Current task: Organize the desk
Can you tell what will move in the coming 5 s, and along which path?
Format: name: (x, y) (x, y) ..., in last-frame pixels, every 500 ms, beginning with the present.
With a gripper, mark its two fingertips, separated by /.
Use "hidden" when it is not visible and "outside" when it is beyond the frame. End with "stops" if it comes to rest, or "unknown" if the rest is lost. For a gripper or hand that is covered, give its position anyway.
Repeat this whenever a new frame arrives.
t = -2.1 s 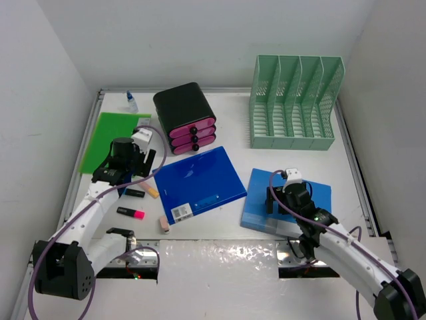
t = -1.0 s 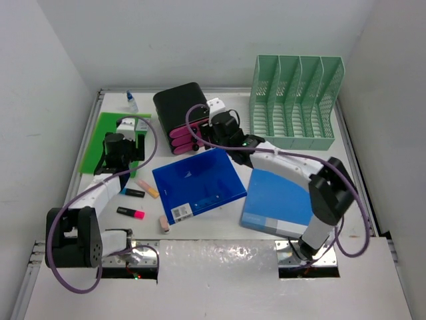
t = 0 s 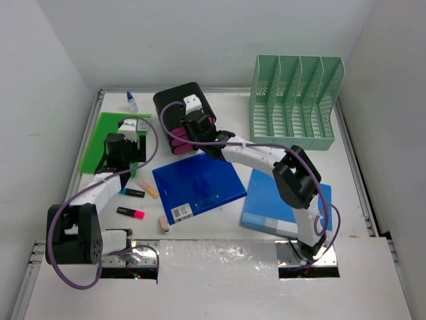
orange highlighter: (148, 189) (148, 189) (148, 189) (148, 189) (148, 189) hidden hidden (167, 143) (194, 126) (202, 141) (202, 155)
pink top drawer: (191, 125) (193, 130) (197, 139) stops
robot's left gripper: (121, 147)/(141, 149) (130, 151)/(148, 154) (137, 153)/(152, 165) (151, 162)/(151, 182) (154, 176)/(150, 191) (156, 185)/(153, 193) (160, 177)/(158, 182) (169, 136)/(170, 142) (197, 123)/(200, 128) (193, 114)/(207, 133) (124, 136)/(134, 159)
robot's right gripper: (191, 128)/(197, 125) (194, 134)/(199, 132) (198, 157)/(213, 150) (214, 168)/(233, 157) (231, 174)/(251, 164) (231, 177)/(251, 166) (232, 177)/(252, 166) (234, 175)/(254, 165) (234, 174)/(254, 165) (236, 175)/(257, 165) (237, 177)/(257, 168)

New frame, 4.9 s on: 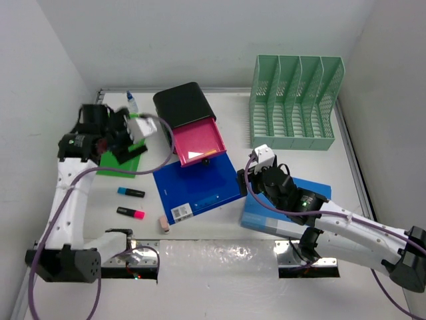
black highlighter with blue cap: (131, 192) (131, 192) (131, 191) hidden hidden (197, 152) stops
black highlighter with pink cap: (130, 213) (130, 213) (130, 213) (130, 213) (130, 213) (130, 213) (130, 213) (132, 211) hidden (158, 139) hidden
robot's left gripper: (125, 127)/(136, 151) (133, 177)/(135, 195) (134, 188)/(135, 194) (145, 156)/(146, 161) (191, 127)/(194, 132) (187, 118)/(200, 138) (123, 166)/(132, 189) (129, 197)/(131, 220) (135, 204)/(135, 209) (165, 137)/(168, 143) (192, 133)/(196, 138)

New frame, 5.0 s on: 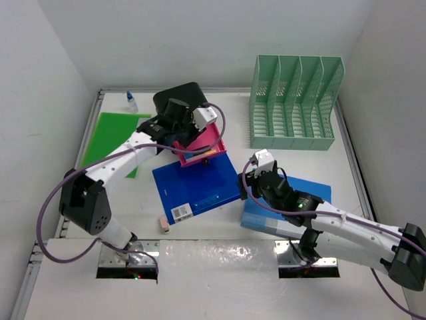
pink top drawer: (198, 141) (198, 141) (198, 141) (198, 141) (194, 133) (190, 124) stops
pink middle drawer: hidden hidden hidden hidden hidden (191, 132) (191, 132) (191, 132) (192, 134) (195, 141) (197, 145)
robot's left gripper: (192, 133)/(196, 138) (197, 115)/(207, 128) (158, 84)/(177, 95) (156, 90)/(174, 100) (160, 94)/(175, 104) (162, 96)/(176, 106) (163, 95)/(177, 106) (163, 95)/(178, 106) (164, 95)/(178, 106) (164, 95)/(178, 106) (165, 98)/(180, 110)
robot's right gripper: (238, 182)/(258, 174) (228, 182)/(247, 172) (215, 171)/(224, 166) (199, 162)/(208, 157) (195, 148)/(203, 144) (187, 125)/(196, 122) (189, 135)/(205, 130) (189, 134)/(201, 131) (192, 134)/(197, 133) (201, 153)/(206, 151) (199, 167)/(215, 160)

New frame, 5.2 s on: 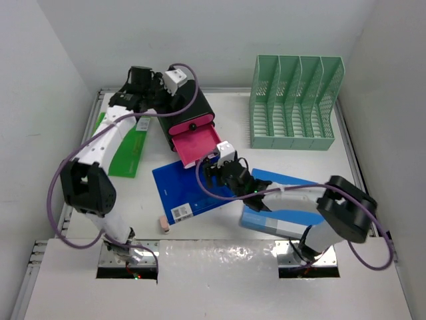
small pale pink stapler: (164, 225) (164, 225) (164, 225) hidden hidden hidden hidden hidden hidden hidden (202, 149)
robot's left gripper: (168, 98)/(182, 112) (162, 150)/(162, 173) (169, 203)/(157, 222) (170, 224)/(163, 233) (177, 209)/(174, 214) (201, 138)/(203, 142) (206, 126)/(209, 131) (199, 132)/(202, 136) (201, 132)/(208, 143) (205, 133)/(212, 145) (194, 102)/(206, 114)
robot's right gripper: (204, 171)/(221, 163) (226, 184)/(244, 173) (234, 189)/(252, 178) (235, 188)/(253, 178) (236, 186)/(255, 175) (240, 184)/(259, 175) (241, 185)/(261, 177) (242, 184)/(262, 176) (242, 183)/(262, 175) (238, 178)/(255, 172) (227, 176)/(243, 168)

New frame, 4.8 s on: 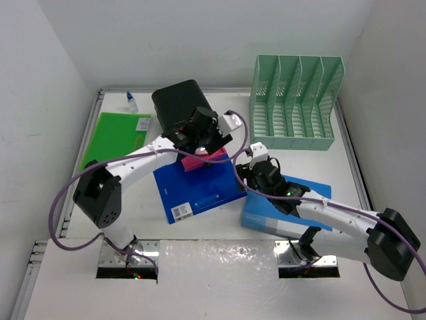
small pale pink stapler: (202, 149) (202, 149) (199, 140) hidden hidden hidden hidden hidden hidden hidden hidden
pink middle drawer: (199, 148) (199, 148) (196, 141) (193, 135) stops
pink bottom drawer: hidden hidden hidden hidden (192, 140) (192, 140) (192, 140) (193, 142) (198, 149) stops
robot's left gripper: (210, 129)/(218, 142) (158, 87)/(173, 95) (161, 95)/(174, 103) (163, 96)/(175, 104) (164, 96)/(176, 105) (165, 96)/(176, 105) (166, 96)/(177, 105) (166, 96)/(178, 105) (160, 94)/(174, 102) (135, 81)/(153, 82) (120, 85)/(141, 79)
robot's right gripper: (236, 177)/(253, 171) (210, 172)/(225, 165) (198, 159)/(210, 154) (187, 138)/(198, 134) (191, 134)/(200, 132) (188, 146)/(203, 141) (191, 144)/(201, 141) (195, 145)/(201, 144) (202, 159)/(207, 157) (202, 165)/(210, 162) (195, 171)/(210, 163)

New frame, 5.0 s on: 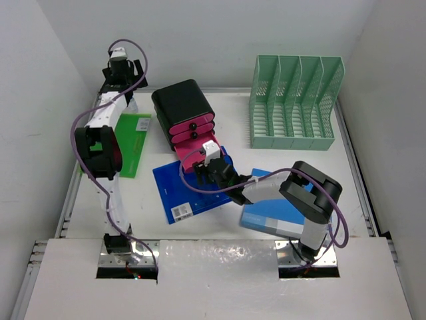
clear glue bottle with blue cap: (132, 102) (132, 102) (133, 102) (136, 101) (129, 76) (174, 98) (193, 146) (196, 154) (197, 156) (200, 161) (200, 161)
robot's left gripper: (120, 85)/(141, 79) (123, 93)/(142, 87) (128, 97)/(139, 93) (131, 98)/(137, 96) (125, 71)/(132, 70) (174, 87)/(181, 92) (198, 142)/(201, 148) (198, 148)/(201, 154) (206, 144)/(210, 153) (207, 111)/(214, 120) (162, 88)/(172, 93)
robot's right gripper: (195, 171)/(210, 163) (196, 174)/(210, 166) (198, 175)/(213, 167) (199, 175)/(213, 166) (200, 170)/(214, 159) (223, 161)/(240, 151) (251, 173)/(270, 167) (256, 176)/(276, 171) (252, 175)/(274, 168) (233, 173)/(246, 166) (207, 177)/(221, 170)

